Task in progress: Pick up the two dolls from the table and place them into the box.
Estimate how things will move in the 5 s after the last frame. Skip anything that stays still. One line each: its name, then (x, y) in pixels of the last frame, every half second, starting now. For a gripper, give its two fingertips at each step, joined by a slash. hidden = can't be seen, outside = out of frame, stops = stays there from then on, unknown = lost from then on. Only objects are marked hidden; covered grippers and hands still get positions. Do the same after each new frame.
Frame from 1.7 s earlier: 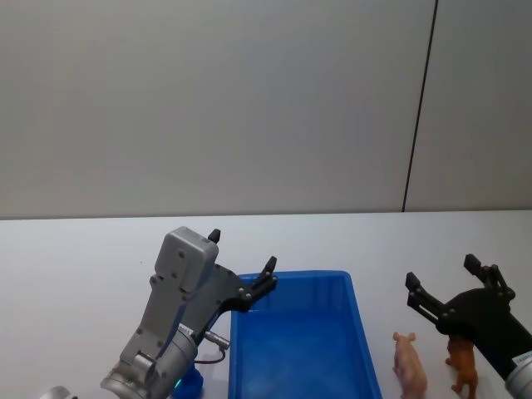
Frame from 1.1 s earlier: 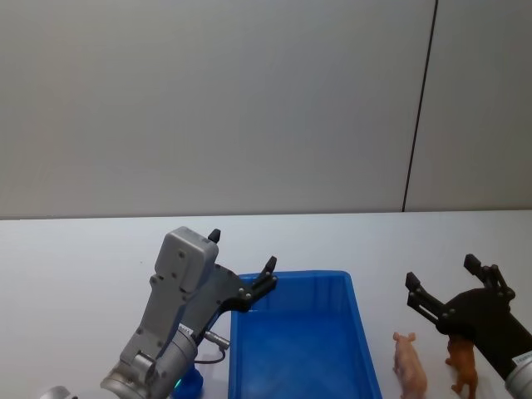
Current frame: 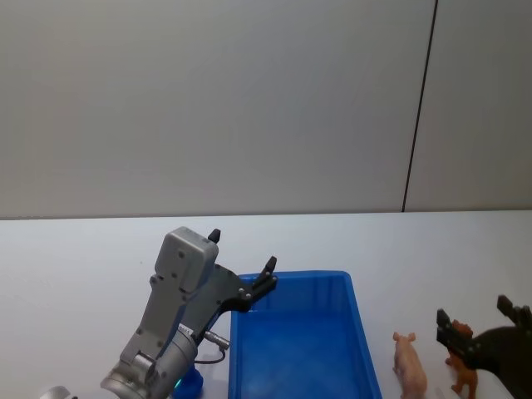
brown toy lion: (462, 362) (462, 362) (462, 362) (463, 360) (461, 348) (429, 316) (376, 297) (341, 364) (334, 367) stops
right gripper: (441, 312)/(501, 298) (444, 337)/(501, 326) (448, 362)/(500, 354) (455, 374)/(486, 369) (456, 365)/(479, 361) (425, 337)/(447, 331) (375, 319)/(397, 308) (317, 320)/(347, 303) (310, 324)/(361, 296) (351, 327)/(405, 303) (385, 346)/(442, 327)

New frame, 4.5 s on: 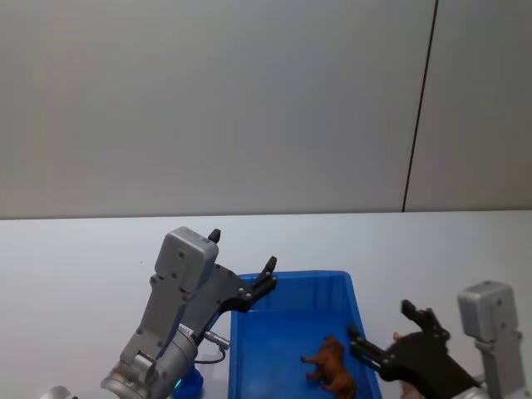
pink toy pig: (409, 367) (409, 367) (409, 367) (409, 367) (409, 367) (414, 354) (405, 325) (365, 307) (321, 343) (277, 379) (268, 387)
right gripper: (351, 327)/(405, 303) (385, 346)/(442, 327) (401, 364)/(458, 348) (391, 378)/(444, 362) (394, 379)/(429, 368) (403, 367)/(431, 360) (394, 341)/(423, 333) (362, 316)/(394, 308) (354, 310)/(395, 297) (345, 305)/(396, 286) (377, 305)/(433, 290)

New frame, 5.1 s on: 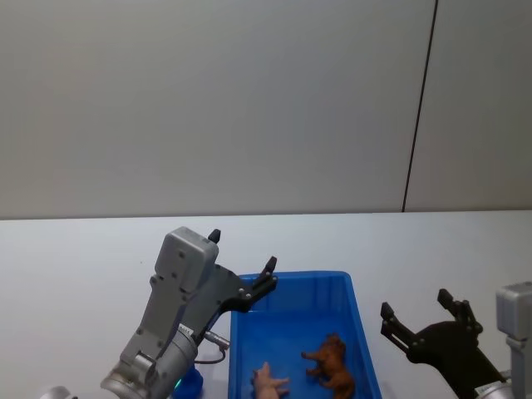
blue toy duck: (185, 380) (185, 380) (185, 380) (185, 380) (185, 380) (185, 380) (185, 380) (185, 379) (189, 356) (210, 307) (235, 298)
left gripper: (217, 231)/(274, 259) (197, 248)/(254, 272) (178, 265)/(235, 285) (162, 292)/(219, 308) (158, 316)/(213, 333) (160, 331)/(211, 349) (169, 346)/(206, 359) (177, 354)/(196, 361) (184, 334)/(199, 339) (206, 285)/(218, 291) (234, 255)/(253, 268)
right gripper: (385, 305)/(442, 292) (394, 306)/(452, 294) (404, 307)/(462, 296) stops

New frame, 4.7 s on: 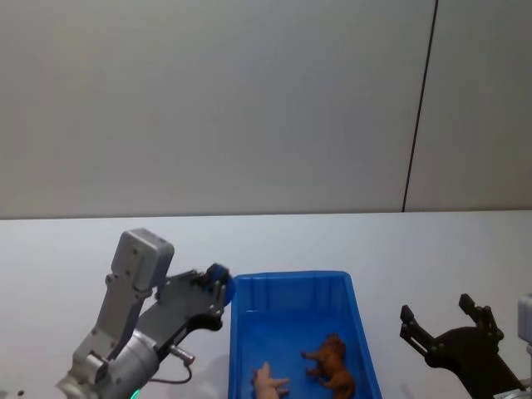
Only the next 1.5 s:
blue toy duck: (219, 287) (246, 305) (273, 323) (294, 337)
left gripper: (215, 266)/(226, 272) (246, 247)/(271, 265) (276, 229)/(315, 259) (301, 214)/(351, 254)

